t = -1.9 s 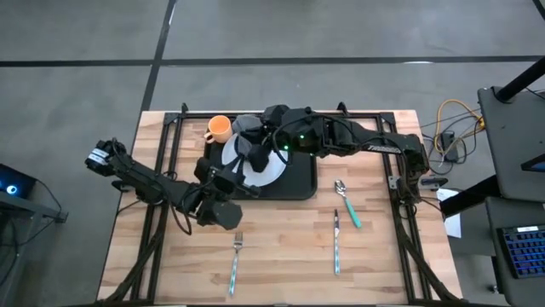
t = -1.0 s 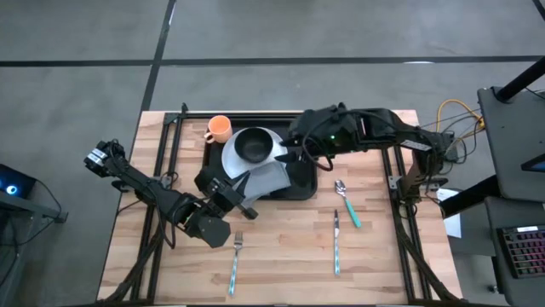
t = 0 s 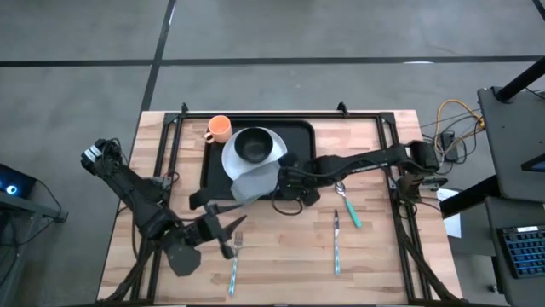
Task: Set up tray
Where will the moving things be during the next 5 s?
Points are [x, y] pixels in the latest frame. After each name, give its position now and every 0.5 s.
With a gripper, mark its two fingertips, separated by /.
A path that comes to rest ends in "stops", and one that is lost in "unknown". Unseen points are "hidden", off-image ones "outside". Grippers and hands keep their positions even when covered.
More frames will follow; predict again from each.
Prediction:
robot's left gripper: [243, 205]/[247, 213] [239, 208]/[242, 216] [234, 202]/[237, 211] [227, 197]/[231, 205] [228, 197]/[231, 206] [228, 198]/[231, 207] stops
robot's right gripper: [292, 183]/[287, 174] [303, 160]/[295, 156] [289, 167]/[284, 162] [294, 176]/[288, 169] [292, 176]/[287, 168] [289, 180]/[284, 173] [296, 171]/[289, 164] [294, 173]/[287, 167] [289, 174]/[282, 168] [285, 174]/[280, 170] [283, 170]/[283, 170]

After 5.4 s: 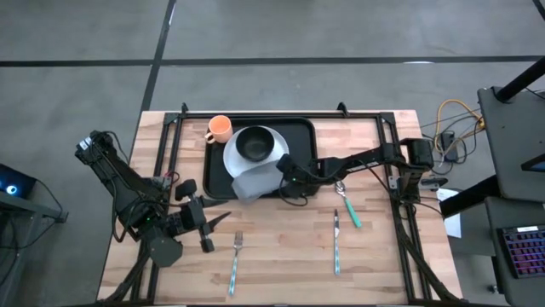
gray cloth napkin: [260, 180] [261, 180] [261, 180] [261, 180] [261, 180] [261, 179] [261, 179] [286, 166] [296, 169] [306, 172] [309, 171]
robot's right gripper: [287, 174]/[287, 174] [291, 171]/[287, 167] [294, 185]/[290, 178] [290, 186]/[287, 178] [286, 187]/[283, 179] [284, 183]/[283, 180] [284, 178]/[284, 178] [293, 156]/[293, 156] [330, 144]/[330, 144] [322, 155]/[322, 155] [292, 143]/[292, 143]

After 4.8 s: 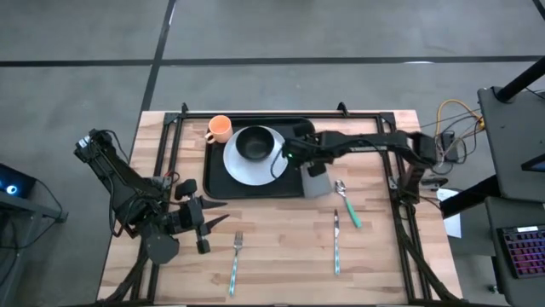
gray cloth napkin: [313, 174] [305, 167] [297, 159] [296, 158] [295, 156] [295, 155] [296, 154] [300, 153] [301, 157] stops
robot's right gripper: [304, 146]/[304, 146] [287, 140]/[287, 140] [286, 135]/[286, 132] [291, 142]/[290, 133] [292, 153]/[291, 147] [290, 140]/[290, 135] [290, 141]/[290, 137] [301, 144]/[301, 140] [302, 145]/[303, 141] [292, 139]/[292, 135] [293, 144]/[294, 141]

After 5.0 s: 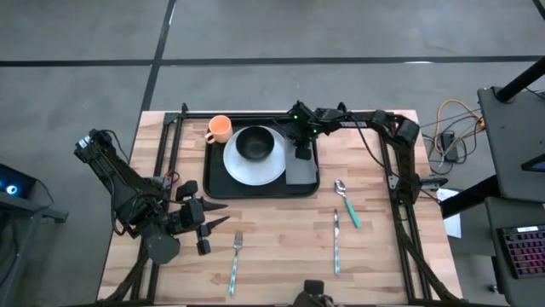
robot's right gripper: [293, 144]/[294, 141] [299, 143]/[299, 140] [293, 155]/[293, 152] [289, 154]/[289, 151] [290, 157]/[290, 154] [285, 159]/[285, 156] [290, 157]/[290, 154] [287, 145]/[287, 142] [289, 137]/[289, 135] [287, 138]/[288, 135] [297, 155]/[298, 152]

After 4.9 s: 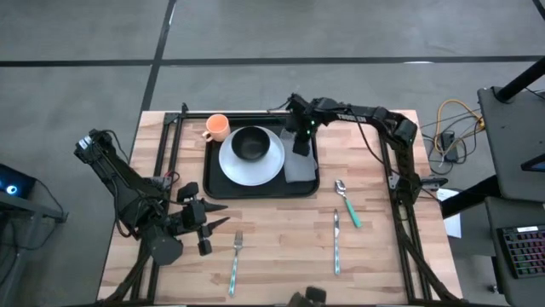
fork with blue handle: [235, 263] [235, 263] [235, 263] [235, 263] [235, 263] [235, 263] [235, 263] [235, 263] [238, 261] [243, 259] [244, 241]
robot's left gripper: [228, 208]/[230, 216] [233, 214]/[236, 219] [234, 244]/[237, 248] [226, 265]/[233, 274] [229, 280]/[237, 285] [226, 280]/[236, 284] [227, 276]/[237, 280] [227, 274]/[236, 278] [231, 273]/[236, 275] [234, 273]/[235, 274] [233, 257]/[234, 258]
robot's right gripper: [294, 144]/[295, 142] [297, 171]/[298, 169] [310, 195]/[310, 190] [319, 232]/[317, 223] [323, 244]/[321, 236] [323, 245]/[321, 237] [324, 246]/[322, 239] [323, 245]/[321, 240] [322, 245]/[321, 241] [321, 246]/[320, 242] [313, 230]/[313, 225]

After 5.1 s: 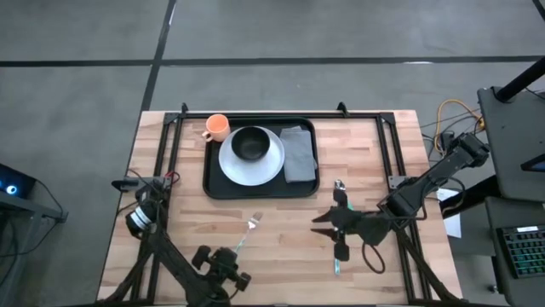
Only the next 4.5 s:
fork with blue handle: [244, 237] [258, 230] [268, 221] [274, 214] [276, 214] [277, 213] [285, 205] [289, 172] [292, 143] [293, 152]
robot's left gripper: [234, 254]/[235, 255] [245, 244]/[246, 245] [260, 229]/[261, 230] [266, 219]/[267, 220] [264, 218]/[265, 219] [265, 217]/[266, 218] [260, 212]/[264, 216] [250, 213]/[255, 219] stops
robot's right gripper: [311, 229]/[312, 223] [300, 227]/[302, 216] [288, 228]/[290, 219] [284, 210]/[287, 204] [280, 217]/[281, 210] [277, 212]/[278, 206] [282, 202]/[282, 202] [294, 148]/[294, 148] [290, 137]/[290, 137] [289, 145]/[289, 145]

